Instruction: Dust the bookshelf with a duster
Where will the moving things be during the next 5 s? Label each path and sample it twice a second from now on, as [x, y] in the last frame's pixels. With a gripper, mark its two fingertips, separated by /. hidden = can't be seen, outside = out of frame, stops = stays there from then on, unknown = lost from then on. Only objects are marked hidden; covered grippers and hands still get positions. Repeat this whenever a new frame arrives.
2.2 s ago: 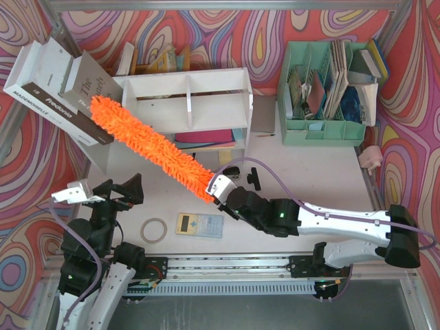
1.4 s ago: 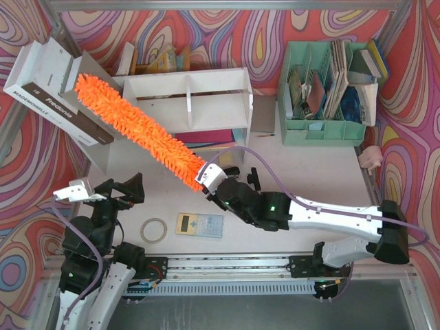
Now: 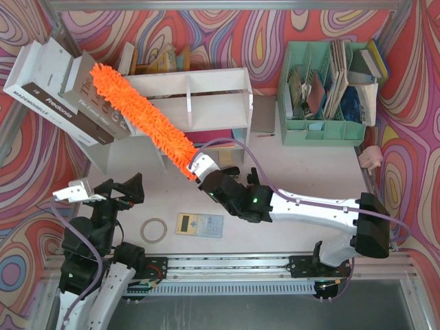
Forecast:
orange fluffy duster: [149, 129] [147, 126] [145, 123] [145, 121] [151, 117] [150, 89] [143, 107] [146, 111] [156, 105] [140, 114] [169, 108]
robot's right gripper: [208, 182]/[213, 177] [203, 178]/[208, 174] [201, 174]/[206, 170] [204, 181]/[209, 176] [203, 177]/[209, 173] [162, 163]/[170, 161] [163, 180]/[170, 178] [163, 186]/[170, 183] [185, 178]/[193, 177] [163, 187]/[170, 184] [190, 180]/[197, 178]

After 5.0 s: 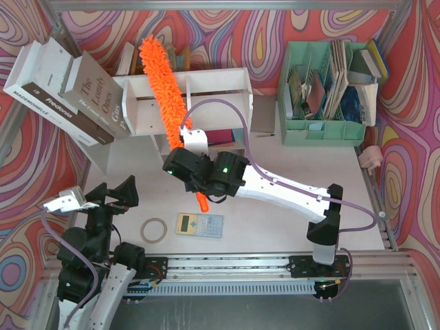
orange fluffy duster: [170, 108] [173, 107] [176, 107] [166, 102] [170, 88] [195, 87] [216, 88] [231, 89] [227, 92] [222, 93] [224, 94]
robot's right gripper: [189, 180]/[197, 178] [165, 187]/[173, 184] [195, 179]/[203, 177] [175, 180]/[182, 178] [198, 161]/[206, 159] [211, 163]/[218, 161] [228, 165]/[235, 164] [238, 161]/[245, 160] [225, 164]/[232, 163] [241, 163]/[249, 162] [226, 167]/[233, 165]

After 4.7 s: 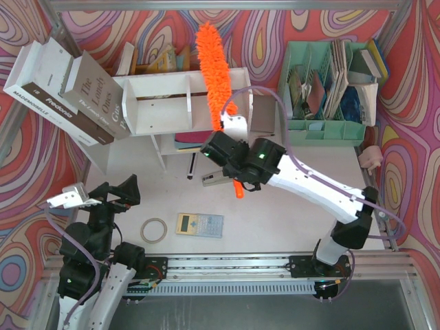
orange fluffy duster: [219, 93] [228, 94] [220, 92] [212, 90] [237, 92] [210, 93] [216, 91] [267, 81] [265, 112] [259, 128] [257, 126]
robot's right gripper: [229, 165]/[236, 164] [240, 165]/[247, 164] [239, 163]/[246, 162] [224, 161]/[231, 160] [247, 163]/[255, 162] [224, 163]/[232, 162] [227, 161]/[235, 159] [268, 159]/[276, 159] [270, 181]/[278, 180] [263, 199]/[270, 198] [259, 174]/[266, 174]

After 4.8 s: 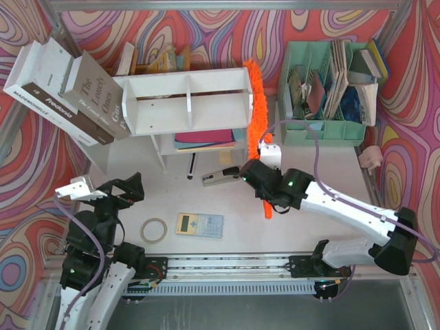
orange fluffy duster: [256, 125] [259, 127] [256, 149] [255, 138] [254, 160] [255, 141] [252, 159] [257, 134] [255, 154] [257, 135] [263, 87]
robot's right gripper: [260, 187]/[267, 187] [262, 182]/[269, 182] [260, 212]/[266, 212] [258, 192]/[264, 192] [261, 218]/[267, 217] [257, 202]/[264, 202] [256, 219]/[262, 218] [257, 193]/[263, 192] [258, 210]/[264, 209] [258, 191]/[264, 190] [265, 155]/[272, 154]

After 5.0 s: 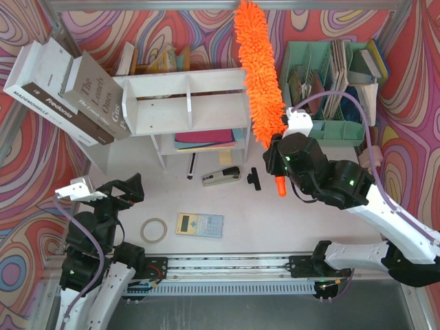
orange fluffy duster: [263, 85] [235, 121] [230, 132] [230, 136] [232, 135] [250, 134] [250, 134] [232, 151] [224, 157] [223, 152] [225, 160]
robot's right gripper: [265, 155]/[272, 154] [254, 187]/[260, 185] [251, 201]/[256, 198] [250, 209]/[255, 207] [251, 199]/[256, 197] [262, 201]/[267, 201] [257, 204]/[262, 204] [240, 217]/[246, 216] [233, 224]/[239, 223] [236, 215]/[243, 214] [224, 225]/[231, 224]

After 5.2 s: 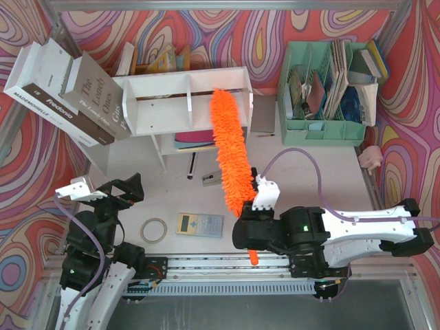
orange fluffy duster: [233, 163] [235, 161] [242, 158] [225, 154] [215, 153] [221, 157] [219, 156] [223, 152] [229, 149] [239, 147] [215, 147]
robot's left gripper: [114, 180]/[138, 173] [114, 180]/[138, 173] [113, 180]/[137, 173] [112, 181]/[136, 174] [112, 181]/[136, 174] [112, 181]/[136, 174] [113, 182]/[136, 174] [116, 187]/[138, 178] [115, 191]/[136, 181] stops
robot's right gripper: [237, 225]/[244, 225] [226, 226]/[233, 224] [245, 220]/[252, 220] [219, 217]/[226, 215] [223, 216]/[230, 215] [249, 218]/[257, 216] [231, 217]/[238, 215] [255, 210]/[263, 209] [237, 208]/[244, 207] [243, 206]/[251, 206] [225, 204]/[232, 203]

